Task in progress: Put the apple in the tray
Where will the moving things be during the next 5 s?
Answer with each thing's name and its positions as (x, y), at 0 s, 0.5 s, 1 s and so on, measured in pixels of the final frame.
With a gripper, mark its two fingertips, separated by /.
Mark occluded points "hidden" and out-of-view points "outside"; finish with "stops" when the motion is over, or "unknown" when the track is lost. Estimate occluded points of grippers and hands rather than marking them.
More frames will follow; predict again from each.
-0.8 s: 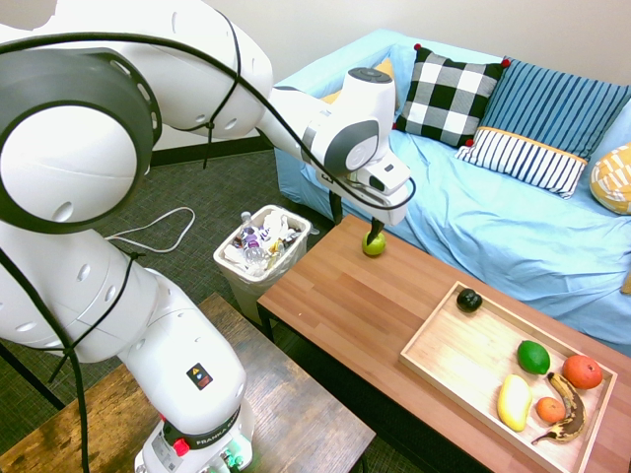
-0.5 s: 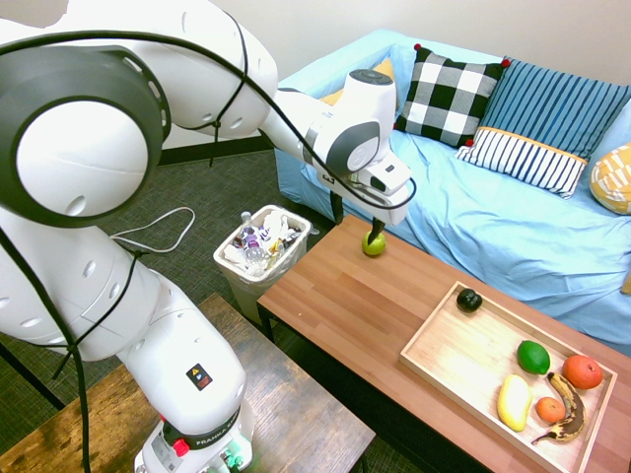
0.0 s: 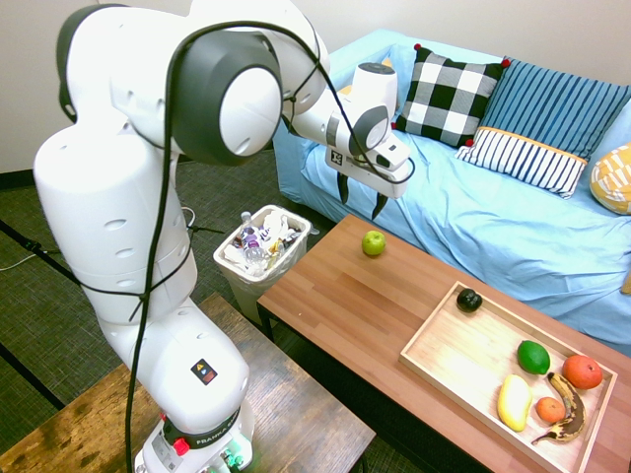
green apple: (374, 243) (374, 243) (374, 243) (373, 243) (372, 241) (371, 240) (406, 260) (443, 282) (476, 308) (478, 337) (477, 347)
gripper: (375, 214)/(349, 199) (381, 228)/(358, 214) (383, 239)/(362, 225) (387, 245)/(367, 232) (383, 248)/(363, 236) (381, 244)/(364, 232) (411, 217)/(395, 204) (459, 257)/(444, 238) (483, 321)/(470, 297) (483, 352)/(472, 327) (481, 361)/(470, 337)

